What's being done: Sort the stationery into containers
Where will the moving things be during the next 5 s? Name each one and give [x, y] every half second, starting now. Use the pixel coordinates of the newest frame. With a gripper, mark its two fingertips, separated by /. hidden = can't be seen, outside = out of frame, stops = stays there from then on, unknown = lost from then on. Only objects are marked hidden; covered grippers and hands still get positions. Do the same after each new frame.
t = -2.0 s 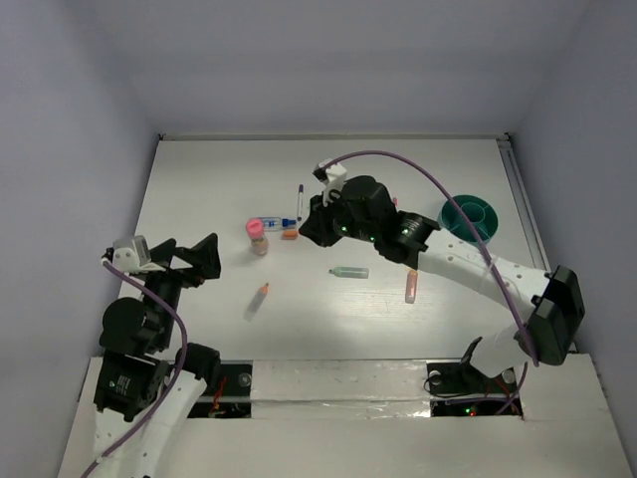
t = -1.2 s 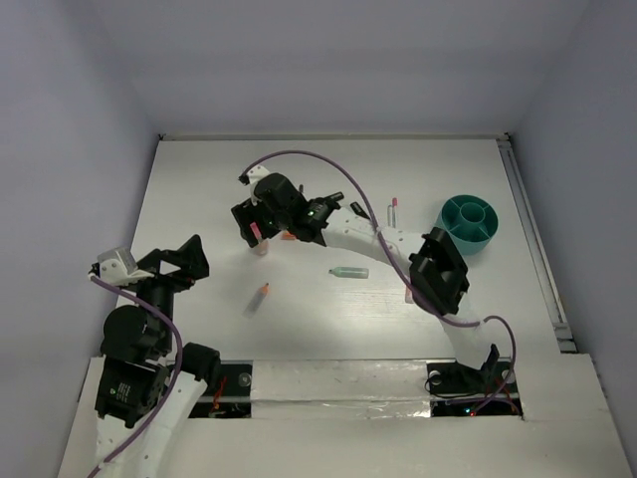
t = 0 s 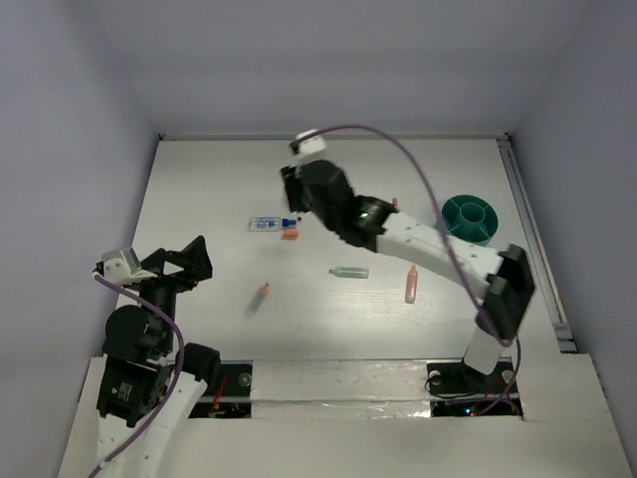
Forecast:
clear bottle with blue cap: [272, 224] [272, 224] [272, 224] [272, 224] [272, 224] [272, 224] [272, 224] [272, 224] [272, 224] [270, 221] [270, 209]
robot's right gripper: [289, 184]/[304, 178] [469, 137]/[486, 143] [481, 171]/[496, 177] [475, 188]/[491, 194] [471, 191]/[492, 200] [425, 173]/[426, 173] [301, 209]/[306, 204] [286, 219]/[293, 208] [282, 226]/[290, 214] [280, 224]/[284, 219] [277, 216]/[279, 212]

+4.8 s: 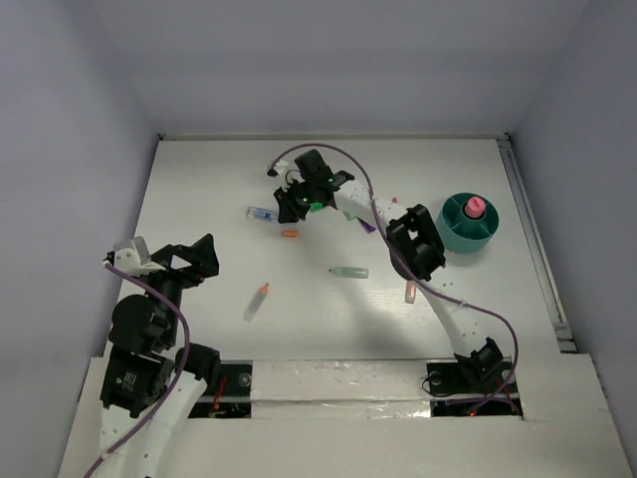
clear bottle with blue cap: [269, 215] [274, 196] [320, 223] [434, 193] [447, 197] [452, 204] [451, 211] [452, 210] hidden hidden hidden
robot's left gripper: [172, 243]/[210, 234] [190, 234]/[226, 228] [253, 220]/[278, 222] [242, 237]/[271, 247] [249, 251]/[277, 266] [248, 252]/[276, 267] [247, 251]/[276, 266] [247, 252]/[276, 266] [247, 251]/[276, 264] stops
robot's right gripper: [279, 221]/[281, 217] [284, 195]/[287, 191] [333, 222]/[337, 217] [436, 191]/[444, 191] [448, 196]/[455, 195] [455, 195]/[462, 195] [451, 204]/[458, 204] [440, 197]/[466, 195] [375, 194]/[385, 192] [361, 217]/[374, 212] [353, 204]/[365, 200]

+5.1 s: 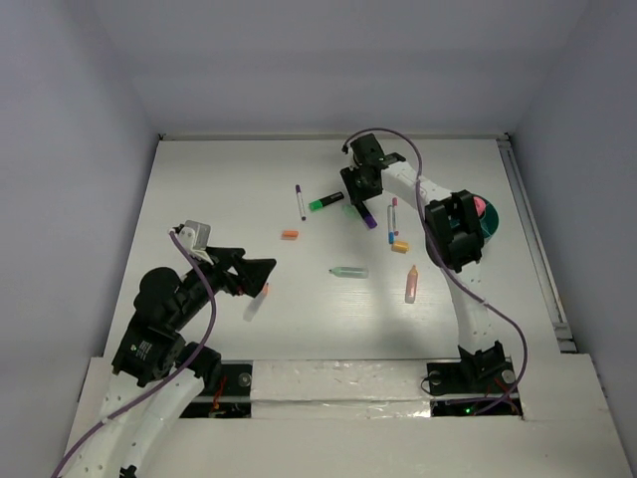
black highlighter with purple cap: [364, 212] [366, 209] [414, 172] hidden hidden hidden hidden hidden hidden [476, 235] [476, 235]
robot's right gripper: [353, 203]/[363, 199] [358, 194]/[363, 192] [416, 142]/[423, 142] [485, 189]/[491, 193] [505, 199]/[511, 204] [505, 205]/[510, 210] [502, 204]/[508, 210] [489, 187]/[497, 192] [346, 176]/[358, 169] [324, 210]/[338, 192] [317, 213]/[327, 192]

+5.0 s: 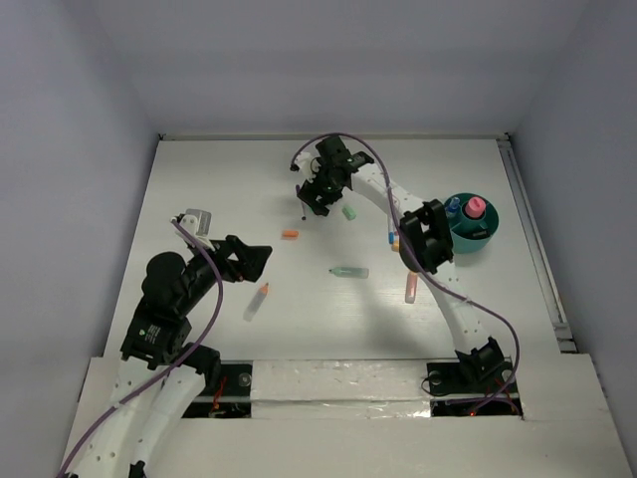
black highlighter with green cap: [326, 201] [326, 195] [329, 190] [450, 157] [509, 200] hidden hidden hidden [475, 229] [472, 228] [464, 227]
robot's left gripper: [239, 242]/[271, 247] [238, 240]/[270, 245] [236, 240]/[268, 244] [239, 240]/[270, 248] [241, 242]/[272, 252] [244, 244]/[274, 256] [244, 244]/[274, 256] [243, 244]/[273, 257] [244, 246]/[273, 260] [244, 247]/[273, 263] [243, 248]/[272, 265]
robot's right gripper: [317, 213]/[327, 192] [319, 197]/[321, 191] [322, 183]/[326, 178] [447, 149]/[455, 151] [510, 194]/[516, 200] [497, 205]/[503, 210] [491, 207]/[497, 213] [493, 206]/[503, 216] [510, 200]/[515, 204] [496, 220]/[502, 225] [488, 225]/[499, 234]

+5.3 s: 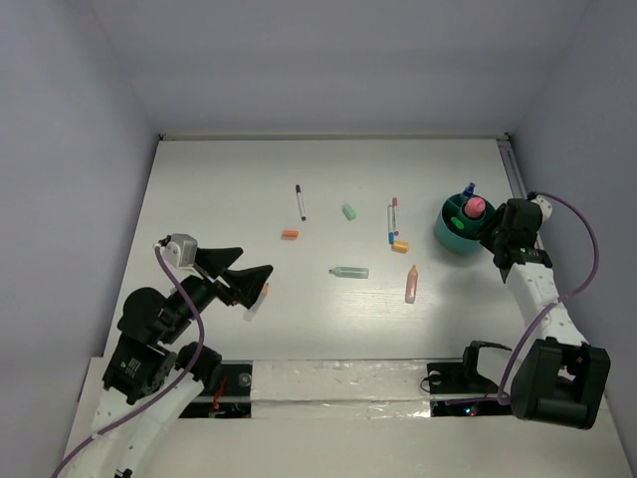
white pen with red cap: [395, 216] [395, 216] [395, 216] [395, 216] [395, 216] [396, 216] [399, 203] [453, 203] hidden hidden hidden
robot's left gripper: [243, 248]/[272, 265] [243, 248]/[272, 264] [243, 248]/[272, 264] [246, 243]/[276, 252] [265, 232]/[285, 231] [243, 230]/[269, 231] [241, 236]/[269, 238] [241, 237]/[269, 242] stops
robot's right gripper: [482, 229]/[492, 237] [471, 237]/[480, 243] [465, 228]/[480, 240] [403, 200]/[407, 200] [393, 197]/[401, 197] [396, 198]/[400, 199] [400, 187]/[400, 187] [473, 160]/[473, 160] [516, 194]/[516, 194] [514, 199]/[514, 199] [507, 201]/[510, 204]

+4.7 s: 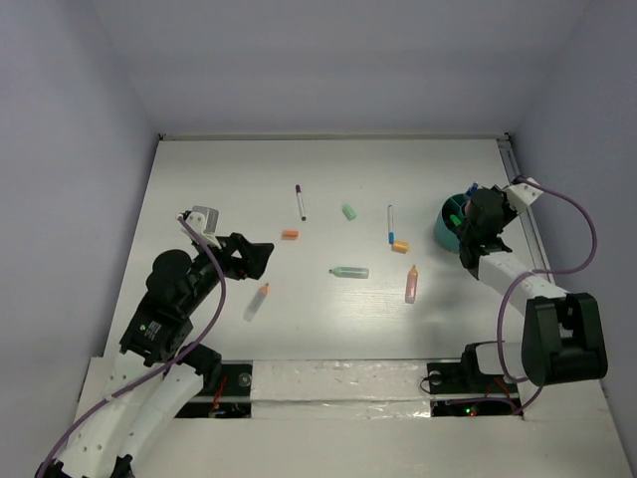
white pen with blue cap: [390, 224] [390, 224] [390, 224] [390, 224] [403, 226] [421, 235] [424, 238] [423, 235] [417, 229] [412, 227] [409, 226]
robot's right gripper: [511, 200]/[511, 200] [504, 197]/[513, 207] [460, 167]/[463, 168] [379, 191]/[390, 191] [381, 211]/[392, 210] [391, 211]/[402, 210] [414, 231]/[429, 234] [417, 235]/[426, 238] [413, 229]/[417, 230] [403, 217]/[415, 219] [402, 210]/[408, 210]

